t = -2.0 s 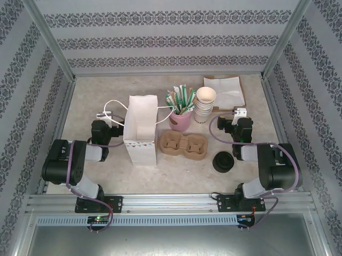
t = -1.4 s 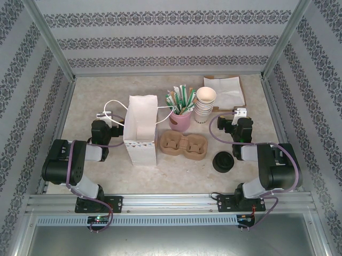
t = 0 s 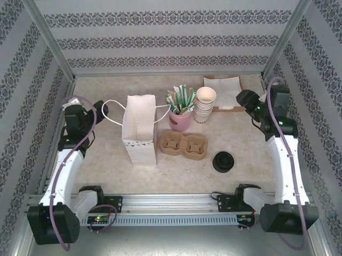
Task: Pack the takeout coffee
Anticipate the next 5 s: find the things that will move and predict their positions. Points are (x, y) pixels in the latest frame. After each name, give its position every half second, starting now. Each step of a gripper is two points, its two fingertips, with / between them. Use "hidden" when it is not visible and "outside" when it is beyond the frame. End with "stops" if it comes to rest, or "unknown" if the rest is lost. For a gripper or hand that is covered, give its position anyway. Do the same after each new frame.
black paper cup: (205, 99) (205, 99) (205, 99) (206, 99) (206, 99) (206, 99) (206, 99) (206, 99) (205, 99) (207, 91) (211, 83)
robot's left gripper: (86, 114)/(102, 104) (68, 109)/(85, 95) (90, 92)/(102, 83) (91, 95)/(103, 87) (99, 97)/(109, 90) (102, 98)/(113, 92) (104, 98)/(116, 92) (104, 98)/(117, 93) (99, 94)/(113, 89) (101, 96)/(115, 91) (101, 97)/(114, 91)
robot's right gripper: (240, 96)/(249, 105) (212, 94)/(221, 99) (213, 95)/(219, 99) (212, 95)/(215, 97) (213, 94)/(217, 96) (212, 93)/(218, 96) (213, 92)/(219, 95) (213, 95)/(217, 97) (215, 97)/(216, 97) (218, 87)/(218, 87) (224, 82)/(224, 82)

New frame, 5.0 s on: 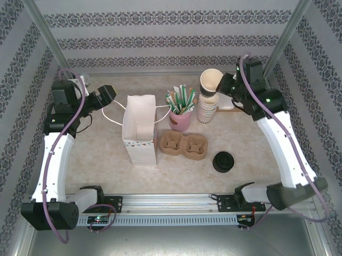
black paper cup: (211, 83) (200, 126) (188, 166) (189, 164) (190, 165) stops
black plastic lid: (223, 161) (223, 161) hidden (223, 161) (223, 161) (223, 161) (223, 161) (223, 161) (224, 161) (225, 159) (225, 153)
robot's left gripper: (101, 97)/(114, 91) (93, 105)/(107, 98) (92, 126)/(105, 118) (95, 133)/(108, 124) stops
robot's right gripper: (224, 81)/(224, 82) (213, 125)/(213, 125) (198, 161)/(198, 161) (199, 160)/(199, 160) (199, 161)/(203, 161) (215, 152)/(222, 156) (226, 164)/(229, 169) (227, 164)/(230, 169) (229, 166)/(231, 170) (230, 166)/(232, 168) (232, 159)/(232, 159)

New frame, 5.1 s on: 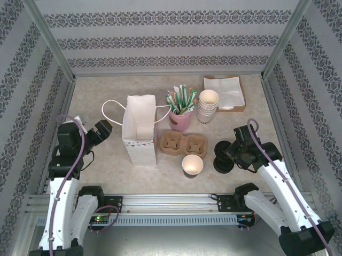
black plastic lid: (224, 151) (204, 153) (191, 162) stops
robot's right gripper: (232, 155)/(232, 155) (214, 151)/(215, 151) (200, 158)/(201, 158) (200, 160)/(200, 160) stops

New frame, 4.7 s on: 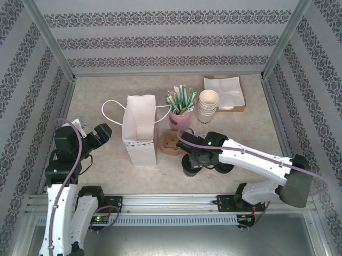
robot's right gripper: (199, 161)/(201, 161) (199, 161)/(201, 161) (198, 160)/(202, 160) (195, 158)/(206, 158) (187, 160)/(205, 159) (184, 160)/(202, 159) (185, 161)/(201, 160) (184, 162)/(200, 161) (185, 163)/(200, 161) (184, 164)/(198, 159) (185, 161)/(200, 155)

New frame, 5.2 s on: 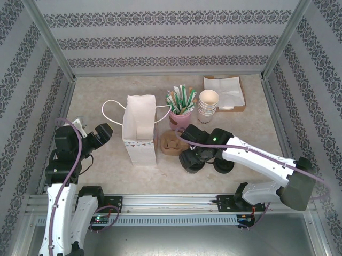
black paper cup: (194, 162) (196, 165) (197, 165) (198, 165) (197, 165) (199, 166) (201, 166) stops
black plastic lid: (195, 161) (197, 163) (199, 163) (200, 163) (198, 163) (200, 163) (202, 164) stops
robot's left gripper: (97, 135)/(110, 127) (97, 135)/(110, 127) (97, 135)/(110, 127) (98, 136)/(110, 129) (100, 128)/(110, 124) (168, 137)/(178, 143) (177, 175)/(187, 178) (185, 175)/(195, 174) (190, 174)/(198, 171) (192, 172)/(199, 169) (190, 172)/(198, 168)
robot's right gripper: (185, 161)/(201, 155) (188, 163)/(204, 158) (188, 162)/(208, 159) (187, 160)/(208, 160) (188, 159)/(207, 160) (190, 158)/(209, 161) (194, 157)/(211, 164) stops

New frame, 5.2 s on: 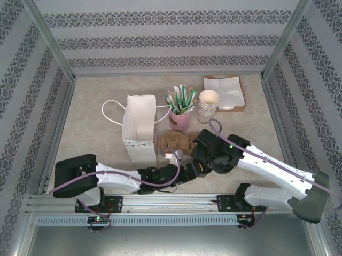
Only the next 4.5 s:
robot's left gripper: (193, 172)/(202, 168) (187, 169)/(198, 166) (173, 155)/(184, 157) (121, 122)/(134, 122) (103, 118)/(112, 111) (107, 111)/(113, 105) (90, 108)/(101, 103) (90, 128)/(102, 121) (93, 132)/(104, 124) (94, 133)/(105, 125)
robot's right gripper: (196, 155)/(212, 165) (197, 148)/(214, 158) (197, 141)/(213, 143) (192, 147)/(198, 138) (185, 138)/(191, 132) (183, 138)/(193, 135) (184, 138)/(196, 140) (181, 143)/(193, 145) (179, 143)/(190, 144) (181, 142)/(190, 143)

